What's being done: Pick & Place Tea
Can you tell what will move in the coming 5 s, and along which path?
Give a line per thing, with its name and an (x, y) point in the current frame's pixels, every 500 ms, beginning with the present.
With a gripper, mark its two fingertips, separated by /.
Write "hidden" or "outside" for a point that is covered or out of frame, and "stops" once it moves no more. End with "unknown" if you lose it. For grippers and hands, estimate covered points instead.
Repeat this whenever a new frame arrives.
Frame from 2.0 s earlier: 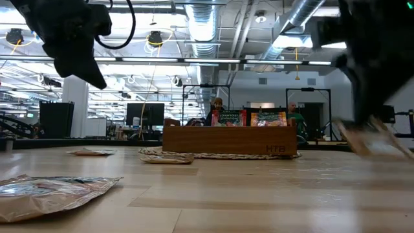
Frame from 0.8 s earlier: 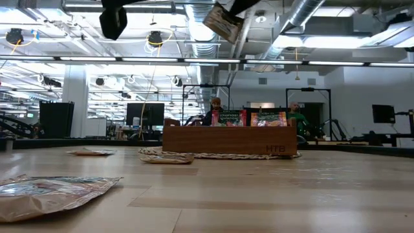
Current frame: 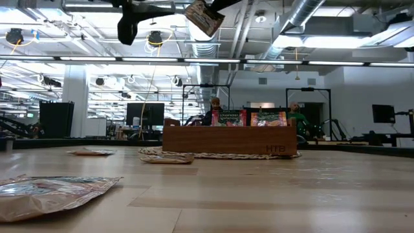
tan tea packet: (204, 17) (203, 23) (198, 28) (193, 33) (188, 38) (184, 38) (180, 37) (178, 40) (179, 46) (196, 62) (194, 85)
robot's left gripper: (175, 10)/outside (180, 21)/(183, 4) (179, 26)/(183, 10) (179, 28)/(182, 12) (179, 27)/(182, 10) (178, 31)/(181, 14) (183, 31)/(183, 29) (181, 34)/(181, 34) (181, 36)/(181, 36) (201, 49)/(201, 49) (201, 78)/(201, 78)
robot's right gripper: (212, 11)/(212, 11) (213, 19)/(213, 19) (201, 33)/(201, 33) (198, 30)/(198, 30) (195, 31)/(195, 31) (192, 30)/(192, 30) (189, 28)/(189, 28) (190, 26)/(191, 27) (232, 38)/(232, 40) (261, 35)/(259, 38) (271, 28)/(269, 31)

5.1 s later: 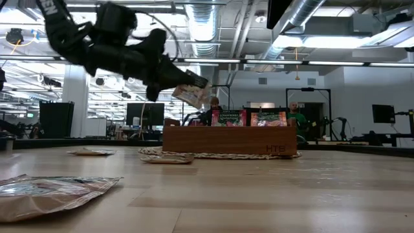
tan tea packet: (192, 89) (192, 89) (194, 97) (194, 106) (194, 111) (197, 111) (196, 117) (196, 119) (197, 121) (197, 126) (196, 130)
robot's left gripper: (195, 81)/(195, 81) (192, 81)/(192, 81) (195, 93)/(195, 93) (194, 104)/(194, 104) (194, 104)/(194, 104) (198, 104)/(198, 104) (198, 107)/(198, 107) (198, 112)/(198, 112) (197, 114)/(197, 114) (197, 114)/(198, 112) (197, 108)/(199, 104)
robot's right gripper: (272, 27)/(270, 30) (265, 26)/(263, 29) (265, 25)/(264, 29) (264, 25)/(263, 29) (259, 25)/(258, 29) stops

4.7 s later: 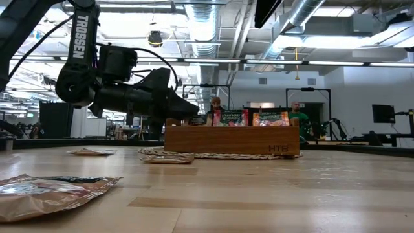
robot's left gripper: (197, 113)/(198, 110) (197, 94)/(199, 90) (171, 55)/(170, 49) (128, 79)/(129, 75) (103, 103)/(104, 101) (91, 131)/(91, 131) (104, 131)/(103, 131) (100, 141)/(98, 142) (103, 146)/(102, 146) stops
robot's right gripper: (258, 24)/(258, 28) (258, 24)/(258, 28) (266, 21)/(264, 26) (281, 17)/(277, 19) outside/(303, 1) outside outside outside outside outside/(337, 8) outside

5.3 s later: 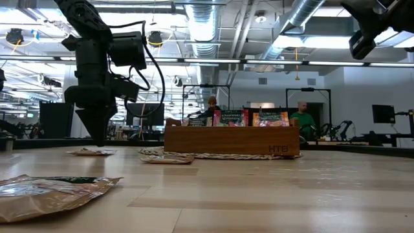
tan tea packet: (91, 152) (92, 152) (95, 152) (100, 152) (105, 152) (105, 152) (108, 150) (109, 150) (101, 152) (111, 151) (115, 151)
robot's left gripper: (101, 147)/(100, 147) (103, 146)/(101, 146) (100, 154)/(98, 154) (105, 153)/(103, 152) (108, 143)/(107, 142) (111, 151)/(109, 151) (104, 159)/(103, 159) (105, 157)/(105, 157) (102, 150)/(102, 150) (116, 125)/(116, 125) (120, 110)/(120, 110)
robot's right gripper: outside/(342, 1) outside outside stops

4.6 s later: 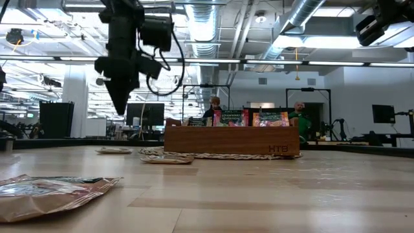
tan tea packet: (115, 151) (115, 151) (115, 151) (114, 151) (114, 150) (115, 149) (111, 145) (145, 89) (175, 79) (200, 83) (195, 108)
robot's left gripper: (118, 117)/(118, 117) (121, 114)/(121, 114) (122, 121)/(121, 121) (123, 130)/(120, 131) (121, 139)/(119, 139) (114, 159)/(111, 160) (112, 154)/(112, 154) (138, 92)/(138, 92) (182, 62)/(182, 62) (203, 76)/(203, 76) (197, 98)/(197, 98)

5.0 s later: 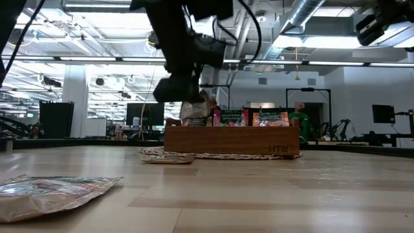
tan tea packet: (195, 108) (194, 115) (194, 121) (193, 127) (193, 129) (193, 132) stops
robot's left gripper: (197, 98)/(197, 98) (194, 109)/(194, 109) (193, 116)/(193, 116) (193, 117)/(193, 117) (195, 111)/(192, 119) (192, 68)/(188, 79) (178, 46)/(180, 39) (176, 108)/(175, 110) (180, 129)/(178, 134) (173, 140)/(170, 143) (172, 146)/(170, 151)

